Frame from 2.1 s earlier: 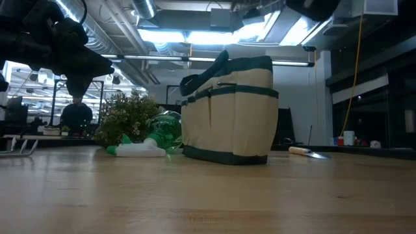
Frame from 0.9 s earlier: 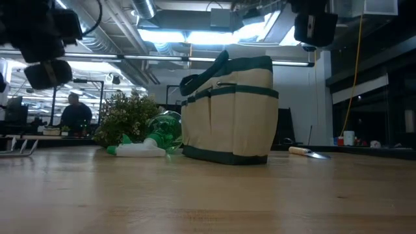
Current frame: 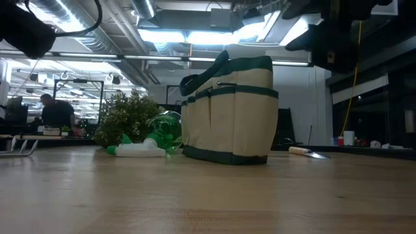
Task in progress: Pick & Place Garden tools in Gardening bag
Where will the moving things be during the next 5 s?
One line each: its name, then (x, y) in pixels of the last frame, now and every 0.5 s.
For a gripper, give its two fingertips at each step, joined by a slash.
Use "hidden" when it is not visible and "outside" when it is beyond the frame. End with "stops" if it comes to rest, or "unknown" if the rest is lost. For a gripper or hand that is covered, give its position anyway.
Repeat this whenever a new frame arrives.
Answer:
hand rake with wooden handle: (5, 149) (5, 149) (10, 150) (59, 101) (134, 35) (199, 5) (234, 3) hidden hidden (227, 3) (226, 12)
robot's left gripper: outside outside outside (1, 122)/outside (150, 23)/(148, 15) (204, 9)/(204, 2) (240, 2)/outside outside outside outside outside
robot's right gripper: (285, 21)/(287, 49) (298, 21)/(299, 51) (297, 20)/(298, 50) (287, 0)/(290, 34) outside outside outside outside outside outside outside

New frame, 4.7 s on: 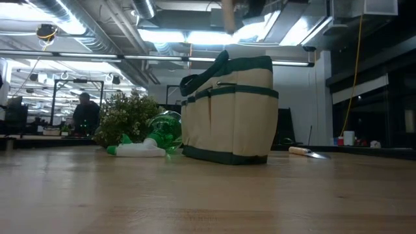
hand rake with wooden handle: (227, 3) (226, 18) (224, 33) (223, 55) hidden hidden hidden hidden hidden hidden hidden
robot's left gripper: outside outside outside outside outside outside outside outside outside (161, 5)/outside (146, 44)/(148, 39)
robot's right gripper: outside outside (207, 3)/(207, 4) (197, 36)/(198, 36) (207, 46)/(208, 47) (207, 44)/(211, 52) (213, 16)/(219, 38) (269, 5)/(279, 26) (321, 71)/(335, 77) (305, 97)/(319, 99) (304, 133)/(317, 135)

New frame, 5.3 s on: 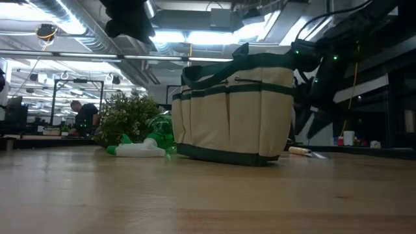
trowel with wooden handle: (309, 153) (308, 153) (307, 152) (307, 152) (261, 92) (227, 42) (220, 26) (215, 17) (214, 15) stops
robot's left gripper: (150, 43)/(153, 37) (150, 47)/(154, 41) (150, 48)/(154, 42) (150, 48)/(154, 42) (155, 44)/(158, 38) (170, 27)/(173, 21) (179, 10)/(181, 4) (182, 2)/outside outside outside (205, 4)/outside
robot's right gripper: (297, 135)/(309, 138) (294, 137)/(305, 140) (294, 152)/(305, 154) (295, 153)/(299, 155) (250, 103)/(253, 105) (219, 38)/(221, 42) (211, 18)/(212, 22) (207, 7)/(207, 11) (205, 2)/(206, 6) stops

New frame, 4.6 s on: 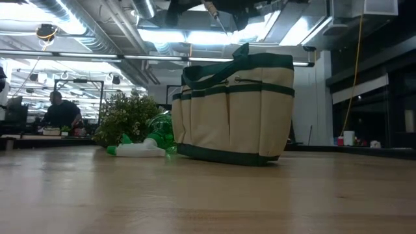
trowel with wooden handle: (214, 14) (214, 14) (216, 13) (212, 13) (210, 11) (224, 4) (233, 6) (225, 23) (223, 55) (223, 67) (223, 73)
robot's left gripper: outside (206, 3)/outside outside outside outside outside outside (198, 2)/outside (207, 38)/(211, 32) (211, 53)/(216, 47) (213, 69)/(218, 63)
robot's right gripper: (205, 1)/(205, 5) (205, 0)/(205, 4) outside/(205, 3) outside/(207, 12) outside/(222, 4) outside outside outside/(320, 2) outside/(311, 15) outside/(300, 19) outside/(299, 14)

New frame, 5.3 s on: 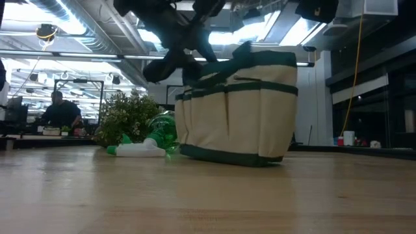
robot's left gripper: (214, 78)/(219, 71) (213, 82)/(218, 76) (211, 83)/(220, 74) (212, 65)/(220, 54) (207, 19)/(211, 6) (179, 15)/outside (123, 61)/(132, 53) (111, 108)/(122, 104) (129, 105)/(119, 107) (135, 113)/(125, 117) (128, 141)/(116, 144)
robot's right gripper: outside/(298, 13) outside/(298, 13) outside/(298, 13) outside/(298, 13) outside/(295, 15) outside/(293, 15) outside/(292, 15) outside/(292, 16) outside/(292, 17) outside/(292, 16) (292, 1)/(290, 18)

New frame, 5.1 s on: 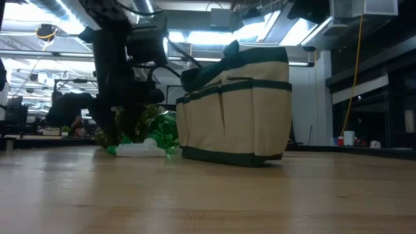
green spray bottle: (155, 135) (150, 129) (148, 114) (145, 72) (108, 52) (125, 25) (184, 1) (232, 4) (224, 22) (227, 32) (231, 43)
robot's left gripper: (128, 144)/(116, 147) (128, 146)/(119, 148) (130, 130)/(127, 131) (141, 67)/(139, 67) (105, 27)/(102, 24) outside outside outside outside outside (239, 4)/outside
robot's right gripper: (292, 1)/(290, 18) (293, 1)/(290, 19) (293, 1)/(290, 19) (293, 1)/(290, 19) (293, 1)/(291, 19) (296, 11)/(294, 28) (297, 5)/(294, 25) outside outside stops

